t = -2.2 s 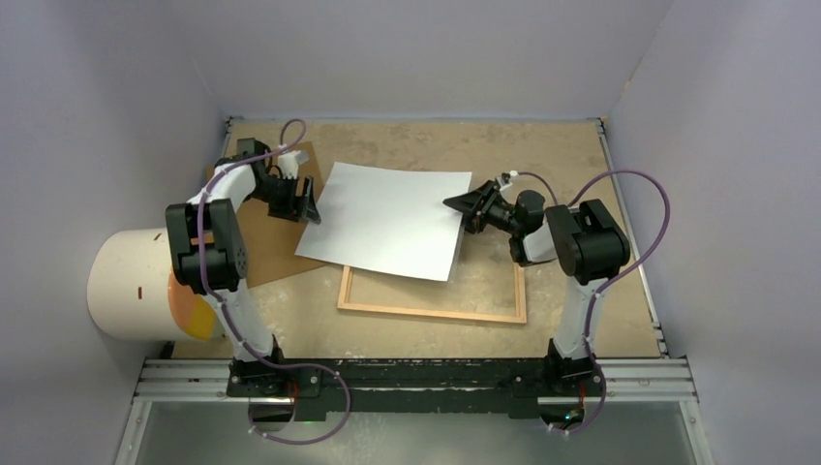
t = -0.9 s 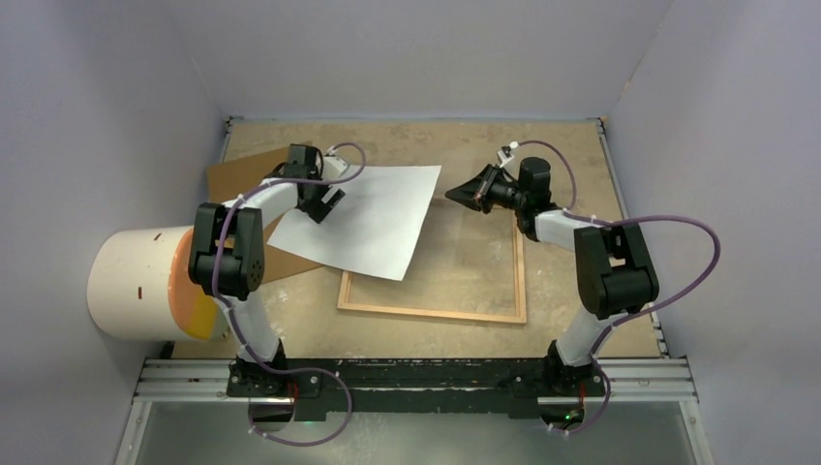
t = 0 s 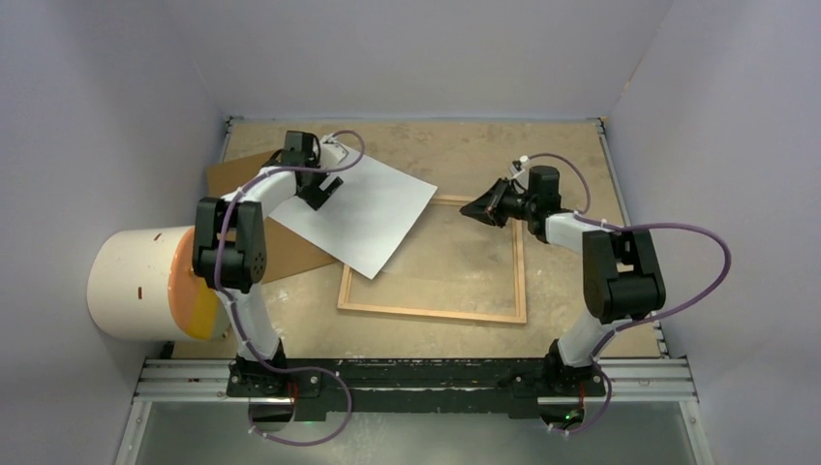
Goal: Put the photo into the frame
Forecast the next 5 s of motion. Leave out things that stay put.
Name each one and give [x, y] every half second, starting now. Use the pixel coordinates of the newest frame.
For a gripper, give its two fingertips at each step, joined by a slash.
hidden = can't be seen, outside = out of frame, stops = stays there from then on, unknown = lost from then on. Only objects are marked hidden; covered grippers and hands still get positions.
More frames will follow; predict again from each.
white photo sheet: [353, 208] [346, 198] [347, 185] [347, 184] [347, 191] [346, 198] [328, 181] [327, 181] [321, 196] [315, 195] [310, 194]
robot's left gripper: [292, 177]/[318, 200] [303, 172]/[328, 196] [293, 165]/[324, 177] [288, 185]/[321, 194] [313, 180]/[337, 203] [348, 146]/[364, 174] [323, 144]/[349, 163] [316, 154]/[347, 165] [306, 161]/[336, 175] [327, 171]/[353, 193] [321, 216]/[339, 245]
robot's right gripper: [461, 209]/[462, 211] [455, 215]/[455, 215] [478, 219]/[478, 219] [479, 236]/[479, 236] [487, 236]/[487, 236] [487, 245]/[487, 245] [480, 247]/[488, 252] [481, 250]/[481, 250] [489, 244]/[489, 244] [488, 238]/[488, 238] [486, 236]/[486, 236]

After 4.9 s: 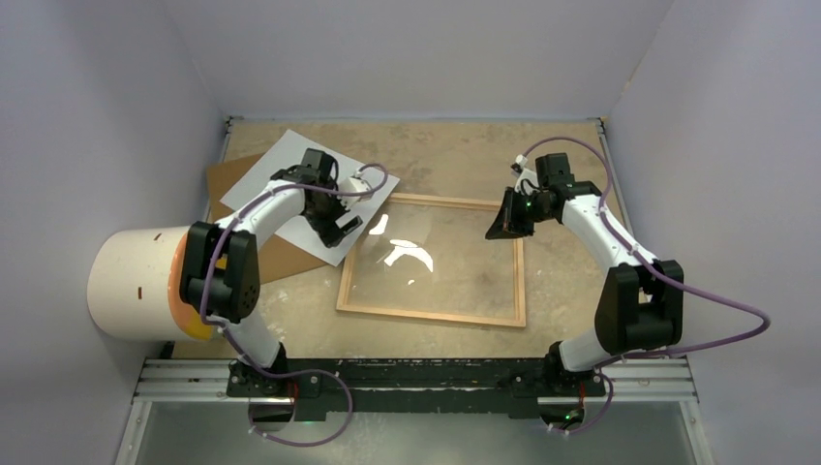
white photo sheet: [310, 194] [306, 191] [298, 177] [303, 181] stops
clear plastic pane: [431, 250] [431, 251] [434, 252] [439, 256] [440, 254] [441, 252] [440, 254] [438, 260] [440, 266] [437, 251] [431, 229]
robot's left gripper: [320, 216]/[338, 244] [321, 227]/[337, 258] [331, 195]/[350, 224] [344, 200]/[363, 227] [328, 187]/[350, 213] [321, 189]/[345, 213] [334, 208]/[356, 231] [336, 227]/[357, 249] [336, 227]/[357, 249] [335, 226]/[357, 249] [319, 221]/[344, 238]
robot's right gripper: [486, 236]/[486, 236] [485, 234]/[485, 234] [490, 236]/[490, 236] [491, 235]/[491, 235] [491, 234]/[491, 234] [490, 226]/[490, 226] [490, 227]/[491, 228] [491, 247]/[497, 255] [503, 264]/[511, 272] [511, 257]/[511, 257] [491, 212]/[491, 212]

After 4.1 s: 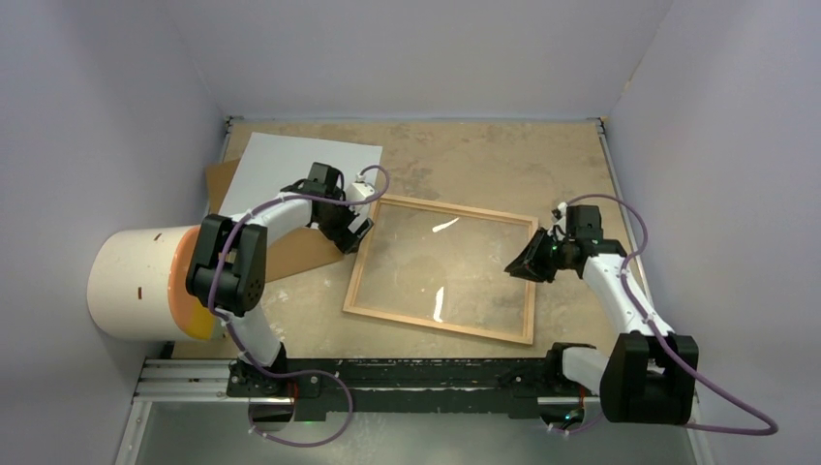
clear plastic pane: [441, 267] [435, 245] [430, 224] [423, 211] [423, 228] [428, 256] [433, 264] [436, 265] stops
robot's left gripper: [336, 227]/[357, 249] [335, 226]/[357, 249] [314, 217]/[339, 232] [290, 200]/[320, 212] [290, 200]/[320, 212] [303, 216]/[331, 230] [311, 220]/[338, 234] stops
robot's right gripper: [506, 268]/[509, 271] [506, 249]/[506, 249] [484, 202]/[484, 202] [464, 172]/[464, 172] [458, 201]/[458, 201] [481, 246]/[481, 246] [491, 256]/[491, 256] [493, 254]/[493, 254] [499, 253]/[499, 253] stops

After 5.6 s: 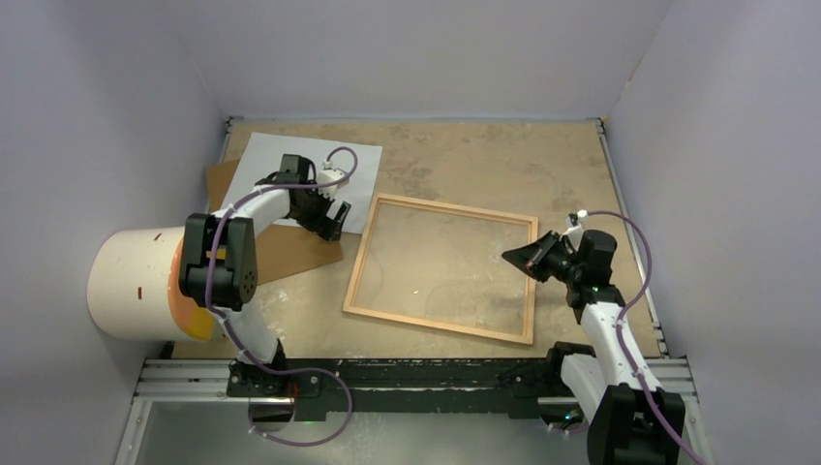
clear plastic pane: [441, 265] [440, 257] [436, 250] [432, 242] [430, 237] [427, 232] [424, 230] [423, 232] [429, 246] [438, 256] [440, 260]
robot's left gripper: [314, 222]/[340, 238] [320, 224]/[346, 242] [321, 225]/[346, 243] [324, 224]/[349, 243] [326, 223]/[351, 243] [330, 223]/[355, 244] stops
robot's right gripper: [503, 253]/[503, 253] [498, 236]/[498, 236] [492, 236]/[492, 236] [481, 231]/[481, 231] [477, 227]/[477, 227] [471, 217]/[471, 217] [466, 215]/[466, 215] [463, 217]/[463, 217] [467, 242]/[467, 242] [487, 249]/[487, 249] [493, 253]/[493, 253]

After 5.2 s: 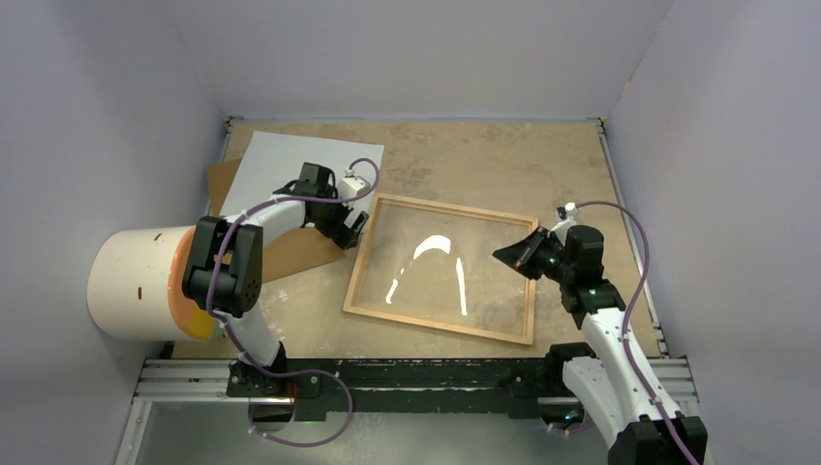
robot's right gripper: [494, 253]/[494, 253] [496, 256]/[496, 256] [493, 258]/[493, 258] [490, 256]/[490, 256] [488, 259]/[501, 268] [498, 254]/[520, 267] [502, 257]/[525, 270] [504, 255]/[532, 269] [512, 254]/[534, 265] [514, 274]/[521, 277] [517, 274]/[524, 279]

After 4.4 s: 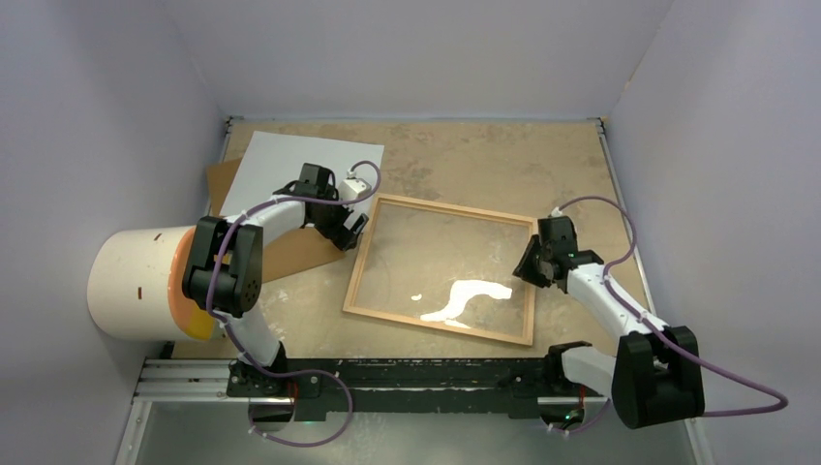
robot's right gripper: [514, 272]/[521, 276] [517, 275]/[524, 279] [512, 270]/[522, 277] [519, 279]/[527, 285] [516, 291]/[525, 297] [516, 294]/[527, 301] [518, 292]/[528, 298] [510, 290]/[519, 296] [523, 246]/[537, 257] [521, 257]/[535, 266] [519, 258]/[531, 267]

